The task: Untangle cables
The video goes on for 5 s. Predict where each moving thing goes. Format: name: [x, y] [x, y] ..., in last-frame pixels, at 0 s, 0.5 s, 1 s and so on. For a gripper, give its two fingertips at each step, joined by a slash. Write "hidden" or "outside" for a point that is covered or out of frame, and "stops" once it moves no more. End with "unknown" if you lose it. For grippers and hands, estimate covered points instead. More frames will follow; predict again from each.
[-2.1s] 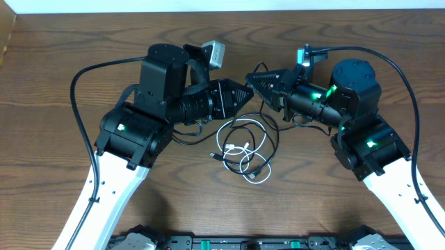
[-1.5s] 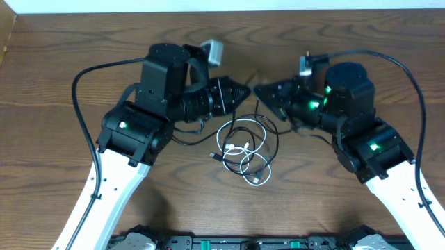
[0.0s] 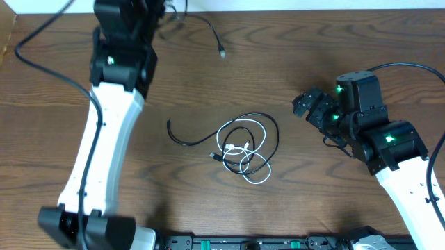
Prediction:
thin black cable: [191, 22] [161, 28] [120, 44] [103, 50] [103, 50] [103, 50] [102, 49] [101, 48] stops
robot's left gripper: outside outside [41, 22]/outside [10, 52]/[35, 30] [20, 63]/[47, 42] [47, 75]/[65, 60] [58, 75]/[65, 68] [49, 36]/[56, 29] [23, 63]/[46, 39] [49, 55]/[74, 30] [167, 99]/[194, 85]
robot's right gripper: [297, 100]/[325, 121] [299, 101]/[327, 121] [293, 119]/[320, 138] [284, 123]/[312, 141] [275, 130]/[305, 144] [274, 128]/[304, 143] [274, 127]/[304, 142] [273, 126]/[304, 141] [274, 127]/[304, 142] [277, 133]/[309, 143] [278, 132]/[310, 142]

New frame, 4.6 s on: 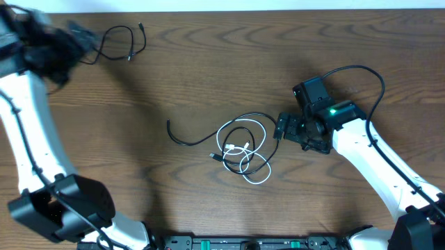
thick black cable: [234, 142] [234, 142] [234, 142] [234, 142] [234, 142] [234, 142] [234, 142] [234, 142] [236, 142] [275, 112] [241, 90]
white cable: [244, 151] [244, 151] [244, 151] [244, 151] [244, 151] [244, 151] [244, 151] [244, 151] [245, 150] [280, 147] [234, 145]
robot's left gripper: [82, 62]/[105, 38] [175, 107]/[204, 97] [228, 119]/[259, 124] [256, 131]/[286, 146] [269, 148]/[289, 160] [267, 153]/[281, 161] [267, 158]/[277, 163] [271, 159]/[274, 161] [276, 153]/[277, 154] [278, 105]/[279, 106] [247, 74]/[249, 75]
robot's right gripper: [278, 132]/[310, 143] [280, 131]/[312, 142] [324, 118]/[350, 140] [346, 118]/[372, 142] stops

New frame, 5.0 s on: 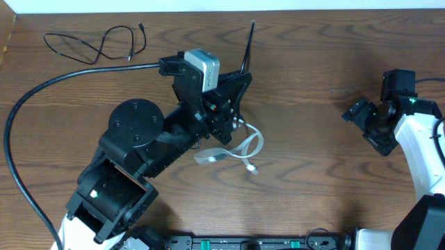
thick black cable: [241, 90] [252, 98] [253, 100] [242, 85] [243, 69] [255, 72] [214, 73] [159, 73] [98, 82] [68, 109] [59, 124]
white cable: [234, 145] [245, 134] [256, 127] [258, 128] [252, 132] [249, 140] [250, 142] stops
robot's left gripper: [247, 74]/[249, 75] [252, 60]/[254, 61] [259, 52]/[260, 52] [240, 24]/[242, 24] [207, 3]/[209, 4] outside [243, 4]/[245, 4] outside [41, 26]/[42, 25] outside [7, 82]/[9, 81]

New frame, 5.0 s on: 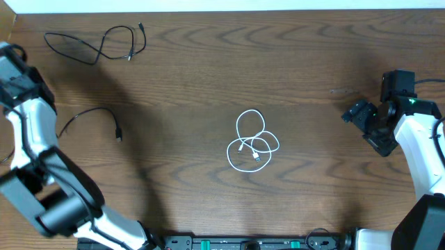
thick black cable: [59, 124] [56, 119] [50, 111] [50, 110] [50, 110] [50, 110] [50, 110] [52, 110] [57, 106] [56, 107] [56, 110]
robot's left gripper: [7, 82]/[9, 81] [3, 108]/[36, 98] outside outside outside/[7, 134] outside outside outside outside/[2, 126] [15, 124]/[14, 94] [41, 107]/[62, 82]

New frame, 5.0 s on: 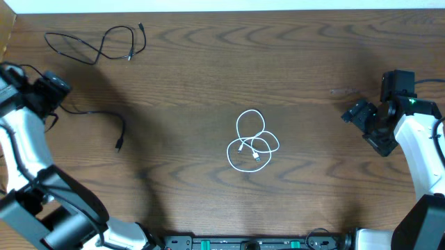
thick black cable: [56, 110] [56, 111] [53, 118] [38, 126] [26, 129] [24, 132] [25, 135] [25, 137] stops
robot's left gripper: [41, 107]/[62, 82] [57, 111]/[63, 107] [48, 109]/[50, 109] [9, 102]/[11, 102] outside outside outside/[24, 120] [52, 95]/[86, 88] [170, 66]/[195, 60] [228, 97]/[257, 105] [237, 113]/[262, 124]

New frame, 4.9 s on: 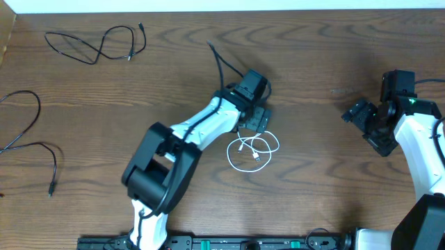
white cable: [252, 142] [253, 142] [254, 141] [248, 125] [192, 76] [121, 97] [103, 112] [83, 123] [86, 121] [85, 124] [84, 127]
robot's left gripper: [237, 111]/[263, 122] [236, 112]/[256, 121] [245, 117]/[246, 118] [240, 90]/[241, 90] [155, 67]/[156, 67] [99, 75]/[100, 74] [44, 108]/[45, 107] [45, 113]/[46, 111] [52, 101]/[53, 100] [50, 114]/[65, 89] [66, 99]/[83, 70]

